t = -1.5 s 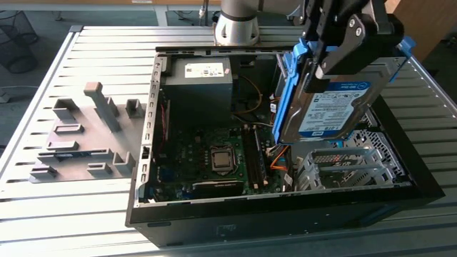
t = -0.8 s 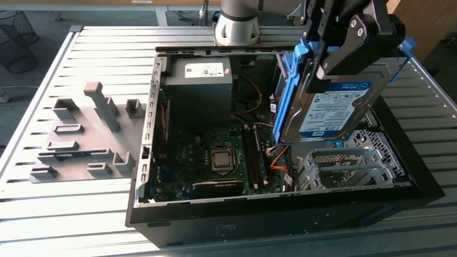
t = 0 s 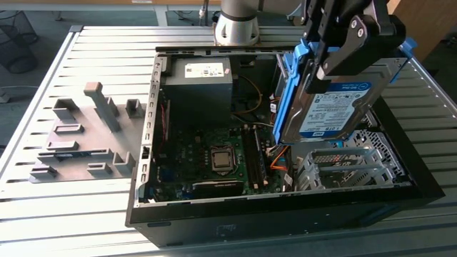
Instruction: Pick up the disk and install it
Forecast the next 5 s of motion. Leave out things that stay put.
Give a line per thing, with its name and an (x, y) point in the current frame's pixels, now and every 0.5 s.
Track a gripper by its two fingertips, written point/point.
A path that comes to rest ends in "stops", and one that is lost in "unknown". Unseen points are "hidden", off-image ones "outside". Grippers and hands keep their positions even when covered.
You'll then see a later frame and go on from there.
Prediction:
hard disk in blue caddy: (335, 99) (344, 103) (354, 107) (364, 111) (369, 114) (374, 117) (376, 119) (376, 120) stops
gripper: (310, 73)/(317, 88) (312, 78)/(319, 94) (323, 83)/(330, 100) (339, 85)/(347, 102) (348, 90)/(356, 106) (352, 93)/(361, 109) (353, 95)/(362, 111) (353, 96)/(362, 112) (353, 96)/(362, 112) (354, 96)/(363, 112) (356, 98)/(365, 114)

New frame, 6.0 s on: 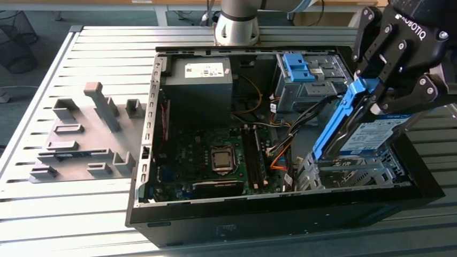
hard disk in blue caddy: (377, 124) (376, 127) (375, 128) (374, 130) (372, 131) (366, 138) (359, 146) (351, 154) (345, 161) (342, 165) (339, 168)
gripper: (356, 100)/(364, 116) (355, 103)/(363, 119) (355, 105)/(363, 121) (355, 107)/(363, 123) (354, 108)/(362, 125) (353, 110)/(361, 126) (353, 110)/(361, 126) (353, 110)/(361, 126) (351, 108)/(362, 129) (349, 113)/(359, 133) (347, 119)/(355, 136)

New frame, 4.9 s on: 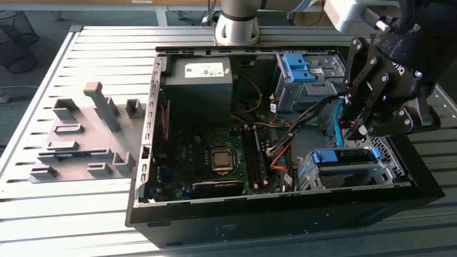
gripper: (347, 117)/(356, 136) (347, 127)/(350, 134) (345, 134)/(345, 135) (343, 138)/(343, 138) (340, 141)/(340, 142) (339, 142)/(339, 143) (339, 143)/(339, 143) (339, 143)/(339, 143) (342, 143)/(343, 143) (355, 142)/(355, 142) (359, 141)/(359, 141)

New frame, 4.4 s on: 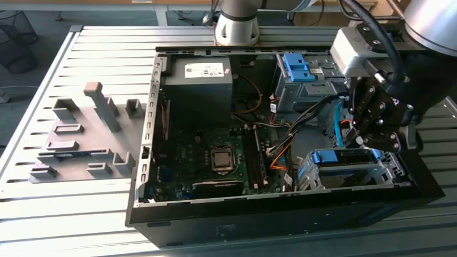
gripper: (353, 142)/(353, 142) (358, 141)/(359, 141) (359, 141)/(359, 141) (359, 141)/(359, 141) (358, 140)/(358, 140) (356, 134)/(356, 135) (355, 131)/(355, 131) (355, 131)/(355, 131) (357, 131)/(357, 131) (361, 130)/(361, 130) (362, 129)/(362, 130)

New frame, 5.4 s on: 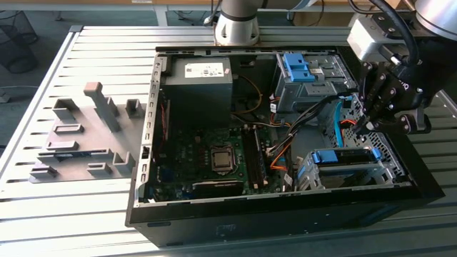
gripper: (362, 129)/(362, 130) (361, 128)/(362, 130) (361, 127)/(363, 131) (360, 126)/(362, 129) (360, 125)/(362, 129) (358, 121)/(362, 128) (356, 118)/(360, 125) (357, 119)/(361, 126) stops

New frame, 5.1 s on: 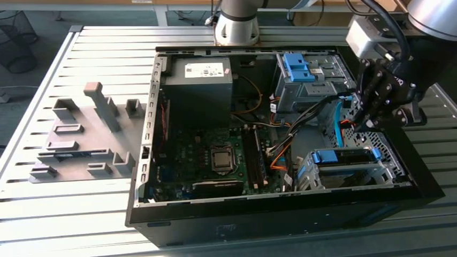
gripper: (359, 122)/(363, 129) (359, 123)/(362, 130) (359, 124)/(362, 129) (361, 127)/(363, 130) (361, 132)/(362, 135) (360, 136)/(362, 139) (361, 141)/(363, 144) stops

